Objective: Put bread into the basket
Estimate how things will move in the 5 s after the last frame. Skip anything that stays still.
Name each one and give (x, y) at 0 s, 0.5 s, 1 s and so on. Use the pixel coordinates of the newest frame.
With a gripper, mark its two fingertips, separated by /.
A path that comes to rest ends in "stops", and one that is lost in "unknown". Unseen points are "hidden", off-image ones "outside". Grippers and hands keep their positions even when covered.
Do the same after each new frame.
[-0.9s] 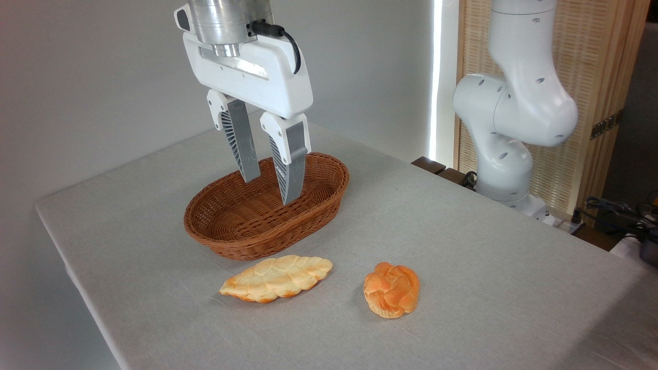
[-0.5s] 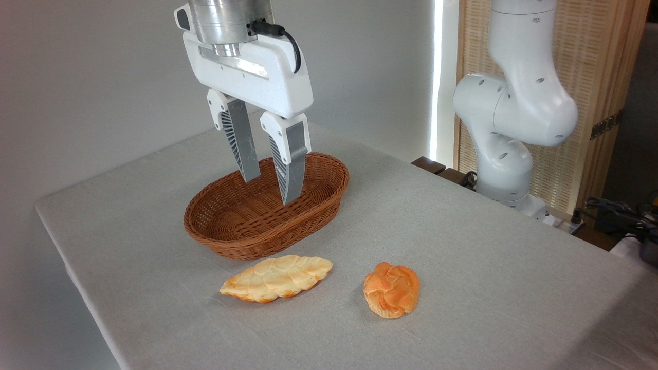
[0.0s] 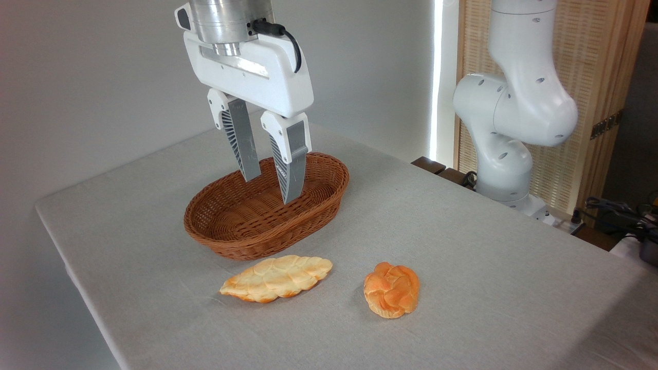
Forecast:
round orange bread roll: (392, 290) (392, 290) (392, 290) (392, 290) (389, 287) (389, 287) (366, 259) (312, 217) (257, 194) (258, 210) (259, 220)
robot gripper with gray fingers: (253, 179)/(292, 201) (282, 175)/(321, 196) (336, 209)/(374, 232) (371, 249)/(408, 274) (372, 272)/(407, 295) (375, 278)/(405, 297) (354, 247)/(381, 265) (301, 205)/(325, 221) (241, 180)/(264, 193) (228, 190)/(254, 201) (226, 188)/(257, 202)

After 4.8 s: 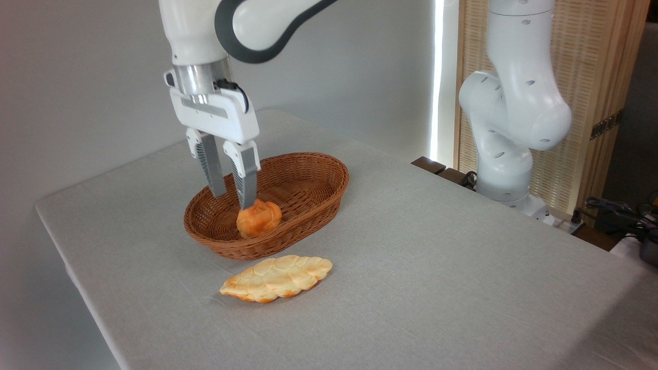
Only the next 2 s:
robot gripper with gray fingers: (220, 195)/(249, 207) (235, 178)/(269, 194) (250, 161)/(289, 181) (253, 167)/(291, 190) (248, 172)/(284, 195)

